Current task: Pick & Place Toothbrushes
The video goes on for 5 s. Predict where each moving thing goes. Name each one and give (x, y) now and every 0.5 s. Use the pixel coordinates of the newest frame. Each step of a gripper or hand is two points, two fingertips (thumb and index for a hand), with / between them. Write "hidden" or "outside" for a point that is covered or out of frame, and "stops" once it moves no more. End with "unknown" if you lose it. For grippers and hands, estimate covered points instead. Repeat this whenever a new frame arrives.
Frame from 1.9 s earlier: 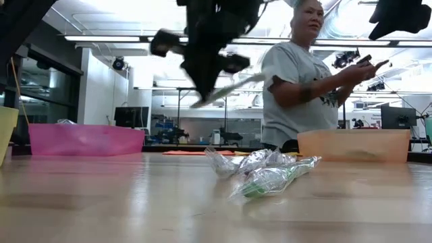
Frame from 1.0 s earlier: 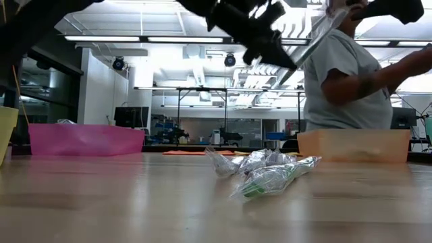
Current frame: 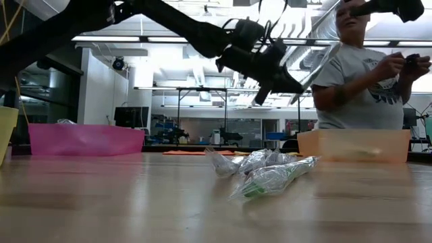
wrapped pale green toothbrush: (315, 72) (306, 30) (302, 9) (303, 8) (312, 20) (322, 32) (333, 56) (346, 100) (357, 136) (361, 153) (361, 153)
hand on the left: (401, 55)/(406, 61) (393, 50)/(398, 47) (396, 47)/(402, 43) (369, 54)/(377, 49) (300, 62)/(304, 58) (232, 71)/(231, 67) (163, 73)/(159, 70) (95, 66)/(88, 63) (54, 62)/(46, 59) outside (106, 94)/(103, 98)
hand on the right: (415, 58)/(429, 57) (412, 46)/(422, 46) (417, 46)/(428, 47) (385, 51)/(396, 53) (311, 59)/(315, 61) (238, 66)/(235, 69) (167, 67)/(159, 70) (101, 58)/(90, 60) (77, 78)/(66, 82) (120, 121)/(114, 128) (183, 123)/(183, 130)
robot's left gripper: (303, 88)/(303, 88) (303, 45)/(303, 45) (300, 23)/(300, 23) (302, 19)/(302, 19) (302, 19)/(302, 18) (264, 33)/(263, 30) (218, 27)/(216, 27) (193, 50)/(192, 50) (175, 63)/(175, 63) (170, 71)/(169, 71) (180, 70)/(177, 70)
robot's right gripper: (344, 2)/(349, 14) (339, 7)/(345, 16) outside/(324, 6) outside outside (311, 2)/(311, 2) (324, 57)/(325, 57) (331, 98)/(332, 98) (330, 117)/(333, 117) (329, 117)/(341, 117) (326, 89)/(339, 92)

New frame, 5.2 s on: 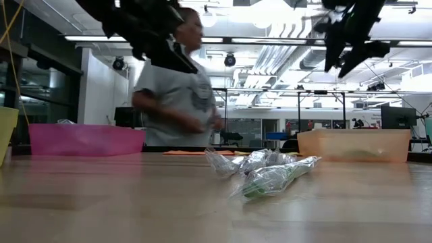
wrapped green and white toothbrush: (278, 178) (278, 178) (278, 178) (278, 178) (278, 178) (278, 178) (278, 178) (287, 178) (297, 179) (304, 179) (304, 179)
wrapped white toothbrush: (226, 164) (226, 164) (226, 164) (226, 164) (226, 164) (225, 164) (220, 166) (200, 164) (176, 162) (140, 122) (95, 45)
wrapped purple toothbrush: (283, 161) (283, 161) (283, 161) (283, 161) (283, 161) (283, 161) (283, 161) (293, 161) (306, 162) (313, 163) (313, 163)
wrapped purple toothbrush: (269, 160) (269, 160) (269, 160) (269, 160) (269, 160) (269, 160) (269, 160) (275, 160) (282, 160) (287, 160) (287, 160)
hand on the left: (201, 125)/(205, 130) (263, 134)/(266, 140) (312, 124)/(316, 130) (317, 128)/(320, 133) (315, 130)/(318, 136) (307, 132)/(311, 138) (294, 138)/(298, 145) outside outside outside outside
hand on the right: (217, 120)/(220, 127) outside outside outside outside outside outside outside outside (253, 144)/(254, 150) (201, 141)/(204, 148)
robot's left gripper: (197, 71)/(192, 71) (222, 89)/(215, 86) (219, 72)/(213, 61) (215, 90)/(220, 74) (218, 107)/(232, 93) (214, 137)/(230, 127) (215, 153)/(232, 144) (197, 180)/(211, 177) (167, 184)/(167, 184) (120, 122)/(120, 122) (35, 11)/(35, 11)
robot's right gripper: (327, 75)/(340, 79) (337, 43)/(346, 52) (347, 36)/(353, 48) (359, 32)/(363, 45) (363, 31)/(367, 44) (362, 32)/(366, 45) (362, 32)/(366, 45) (363, 33)/(366, 45) (365, 34)/(369, 46) stops

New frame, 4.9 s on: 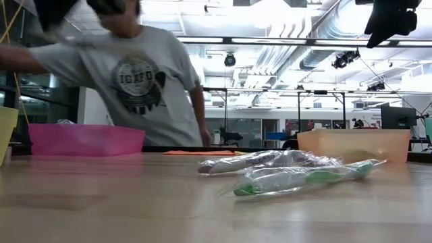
wrapped purple toothbrush: (244, 162) (244, 162) (244, 162) (244, 162) (244, 162) (244, 162) (244, 162) (239, 162) (234, 163) (210, 143) (172, 79)
wrapped purple toothbrush: (313, 163) (313, 163) (313, 163) (313, 163) (313, 163) (313, 163) (313, 163) (313, 163) (316, 161) (306, 161) (304, 161)
wrapped purple toothbrush: (287, 160) (287, 160) (287, 160) (287, 160) (287, 160) (287, 160) (287, 160) (287, 160) (291, 160) (274, 161) (258, 162)
hand on the left: outside outside outside (28, 32)/(24, 24) (38, 32)/(32, 24) (46, 31)/(38, 24) (51, 32)/(46, 25) (55, 33)/(54, 25) (51, 37)/(46, 27) (35, 41)/(30, 30) outside
hand on the right: (205, 142)/(207, 148) (187, 140)/(190, 147) (181, 138)/(186, 145) (42, 29)/(29, 26) (60, 37)/(48, 31) (69, 38)/(59, 29) (69, 34)/(61, 24) (67, 40)/(59, 32) (66, 46)/(57, 39) (66, 67)/(54, 63) (130, 125)/(126, 131)
robot's left gripper: (51, 33)/(51, 33) outside outside outside outside (164, 80)/(155, 75) (239, 126)/(244, 125) (245, 154)/(253, 157) (238, 171)/(242, 174) (214, 157)/(214, 158) (136, 67)/(134, 66)

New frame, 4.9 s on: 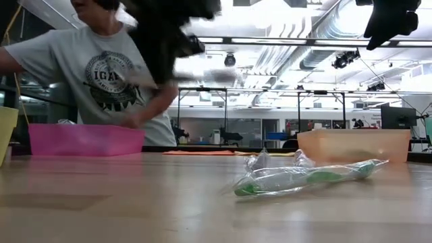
hand on the left: outside outside (78, 49)/(80, 41) (132, 58)/(134, 51) (191, 71)/(195, 64) (216, 76)/(220, 70) (226, 75)/(232, 70) (233, 71)/(240, 67) (252, 67)/(258, 62) (276, 85)/(282, 85) (344, 93)/(351, 90)
hand on the right: (124, 122)/(118, 128) (154, 137)/(155, 143) (139, 99)/(136, 102) (157, 66)/(152, 63) (204, 69)/(201, 64) (226, 74)/(230, 74) (233, 76)/(238, 76) (237, 73)/(242, 73) (256, 70)/(260, 71) outside outside
robot's left gripper: (163, 87)/(162, 86) outside outside outside (100, 72)/(57, 68) (210, 94)/(192, 96) (198, 67)/(191, 67) (153, 50)/(146, 51) (133, 47)/(126, 47) stops
robot's right gripper: (367, 38)/(370, 49) (368, 39)/(371, 49) (367, 40)/(371, 50) (366, 40)/(370, 50) (366, 40)/(371, 50) (366, 40)/(371, 50) (347, 39)/(361, 50) (297, 68)/(316, 78) (289, 125)/(312, 130) (296, 153)/(316, 154) (304, 153)/(307, 153)

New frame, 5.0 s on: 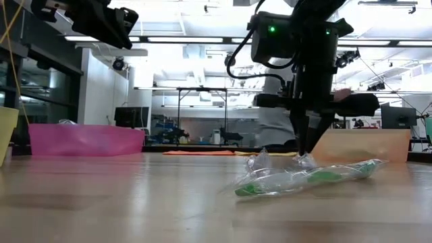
wrapped purple toothbrush: (305, 163) (316, 148) (270, 62) (244, 24) (220, 1) (207, 2) (154, 14) (80, 28) hidden hidden hidden
hand on the left: (344, 93)/(351, 90) (410, 111)/(414, 114) outside outside outside outside outside outside outside outside outside
robot's left gripper: (132, 46)/(125, 45) (133, 45)/(127, 44) (181, 16)/(175, 9) (219, 5)/outside outside outside outside (17, 22)/(6, 17) outside outside outside
robot's right gripper: (304, 153)/(307, 153) (301, 138)/(301, 138) (265, 49)/(265, 49) outside outside outside outside outside outside (261, 16)/(270, 31) (257, 46)/(270, 61)

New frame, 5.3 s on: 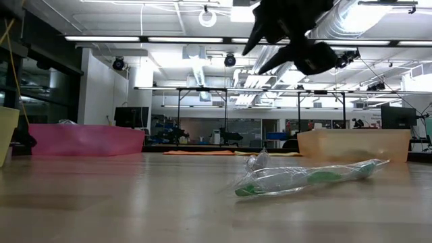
wrapped purple toothbrush: (258, 162) (258, 162) (258, 162) (268, 162) (273, 147) (262, 89) hidden hidden hidden hidden hidden
robot's left gripper: outside (61, 13)/(22, 19) outside (110, 20)/(114, 23) (111, 24)/(115, 26) (129, 18)/(133, 12) outside outside outside outside outside
robot's right gripper: (249, 54)/(263, 70) (242, 104)/(259, 114) (247, 140)/(264, 145) (251, 152)/(268, 156) (261, 160)/(263, 161) (221, 70)/(222, 71) outside outside outside outside outside

